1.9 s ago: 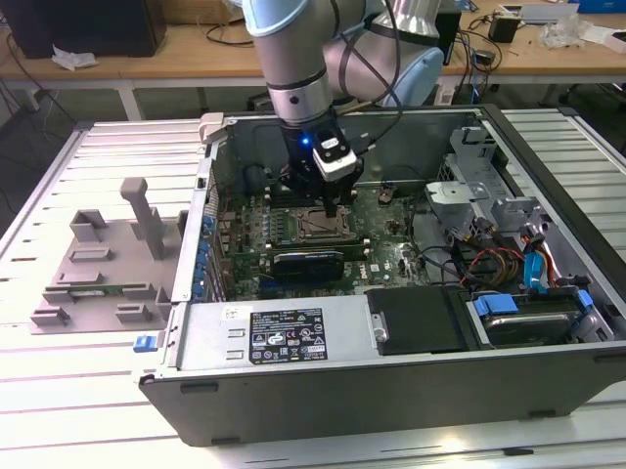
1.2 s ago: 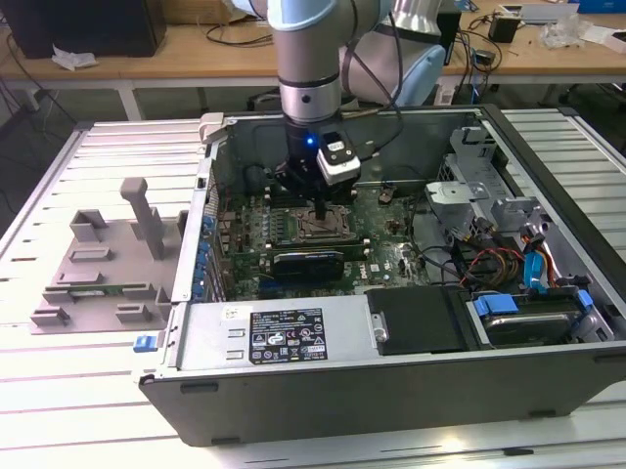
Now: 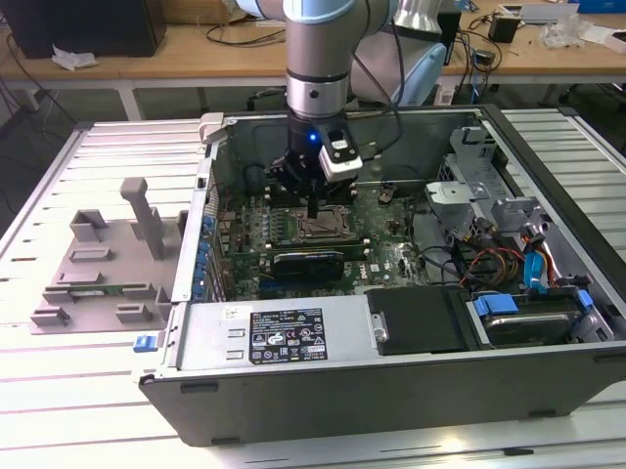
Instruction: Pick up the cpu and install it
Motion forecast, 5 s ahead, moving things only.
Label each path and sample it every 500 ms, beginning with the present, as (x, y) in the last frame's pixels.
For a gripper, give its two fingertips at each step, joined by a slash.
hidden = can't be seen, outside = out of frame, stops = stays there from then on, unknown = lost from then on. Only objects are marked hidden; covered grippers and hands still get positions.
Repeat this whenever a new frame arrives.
gripper: (313, 216)/(313, 216) (314, 210)/(313, 209) (323, 210)/(323, 210) stops

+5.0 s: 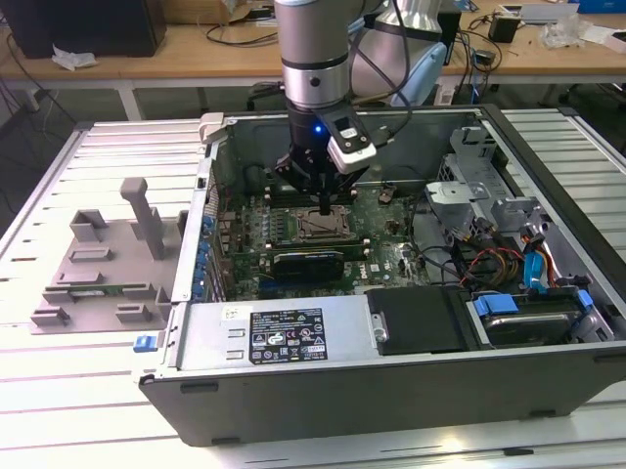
gripper: (326, 213)/(326, 213) (326, 213)/(326, 213) (326, 213)/(326, 213) (326, 216)/(326, 216) (326, 219)/(326, 219) (327, 224)/(327, 224) (320, 227)/(319, 227) (319, 227)/(319, 227) (318, 226)/(318, 226) (312, 229)/(311, 229) (310, 237)/(310, 237)

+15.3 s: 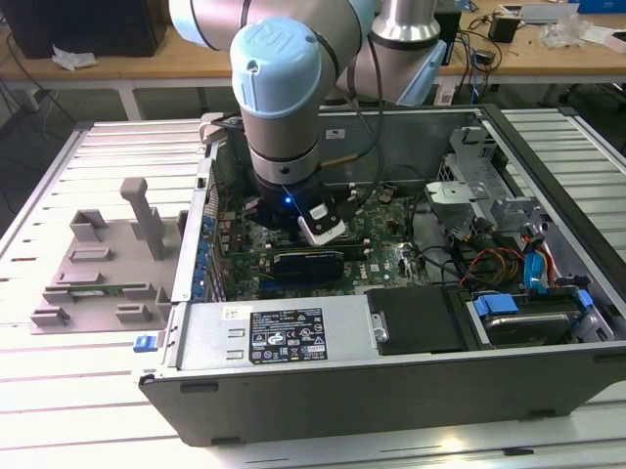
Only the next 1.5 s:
gripper: (294, 236)/(294, 236) (294, 236)/(294, 236) (294, 219)/(294, 219) (315, 219)/(314, 219)

